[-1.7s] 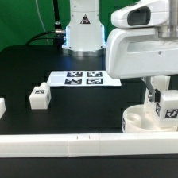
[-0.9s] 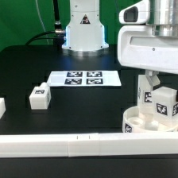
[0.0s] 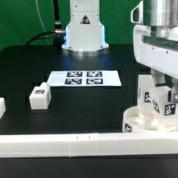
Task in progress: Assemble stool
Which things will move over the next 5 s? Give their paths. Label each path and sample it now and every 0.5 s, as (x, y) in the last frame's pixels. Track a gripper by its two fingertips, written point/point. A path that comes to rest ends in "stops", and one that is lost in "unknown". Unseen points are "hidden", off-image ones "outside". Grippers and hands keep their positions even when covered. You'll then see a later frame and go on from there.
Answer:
gripper: (164, 94)/(174, 100) (171, 94)/(172, 100) (174, 94)/(169, 100) (173, 94)/(168, 101) (176, 82)/(173, 91) (167, 82)/outside (161, 80)/outside (155, 82)/outside (152, 84)/outside (156, 88)/outside (155, 89)/outside

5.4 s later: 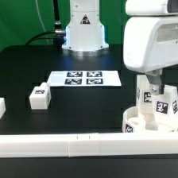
white tagged stool leg: (165, 106) (165, 106) (167, 105) (169, 105) (169, 105) (169, 106) (169, 106) (171, 106) (171, 106) (170, 106) (169, 106)
gripper: (161, 92)/outside (160, 100)/outside (164, 99)/(176, 95) (162, 98)/outside (162, 97)/outside (162, 95)/outside (164, 95)/outside (168, 95)/(176, 100) (173, 95)/(173, 100) (176, 95)/(171, 101) (176, 87)/(170, 96)

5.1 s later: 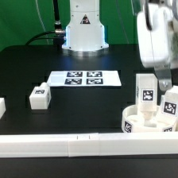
gripper: (174, 80)/(169, 88) (148, 67)/(142, 72) (144, 72)/(147, 79) (110, 71)/(113, 76) (82, 71)/(94, 77) (71, 72)/(97, 76) (59, 73)/(94, 75) (25, 81)/(60, 83) (20, 83)/(54, 85) (11, 90)/(43, 93) (19, 91)/(50, 92)

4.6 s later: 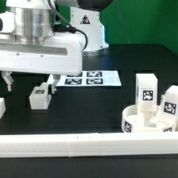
white tagged stool leg: (41, 97) (41, 97) (41, 97) (41, 97) (41, 97) (41, 97) (42, 93) (48, 75) (47, 74) (56, 72) (78, 73)
gripper: (13, 90)/(44, 93) (19, 91)/(50, 92) (22, 88)/(52, 89) (21, 90)/(50, 91) (23, 95)/(52, 97) (26, 98)/(53, 101) (32, 100)/(47, 102) (40, 76)/(56, 78) (39, 76)/(55, 78) (53, 66)/(70, 69) (64, 71)/(82, 73)

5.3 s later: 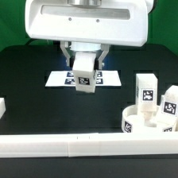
white tagged stool leg: (85, 73) (107, 74) (115, 74) (131, 81) (136, 85) (136, 86) (140, 89) (141, 93) (140, 96) (139, 98) (139, 98)
gripper: (76, 66)/(94, 68) (95, 66)/(115, 67) (104, 65)/(124, 65) (126, 70)/(146, 70) (127, 73)/(147, 73) (127, 73)/(147, 74) (134, 77)/(154, 77) (131, 81)/(151, 81) (131, 85)/(151, 86) (132, 87)/(151, 88) (125, 88)/(158, 89)

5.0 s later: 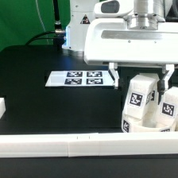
gripper: (125, 88)/(158, 89) (121, 69)/(160, 68) (119, 69)/(159, 68) (116, 69)/(154, 67) (112, 73)/(149, 71) (111, 78)/(148, 80) (111, 78)/(148, 80) (114, 79)/(149, 83) (112, 80)/(148, 83) (113, 83)/(149, 86) (117, 83)/(149, 89)

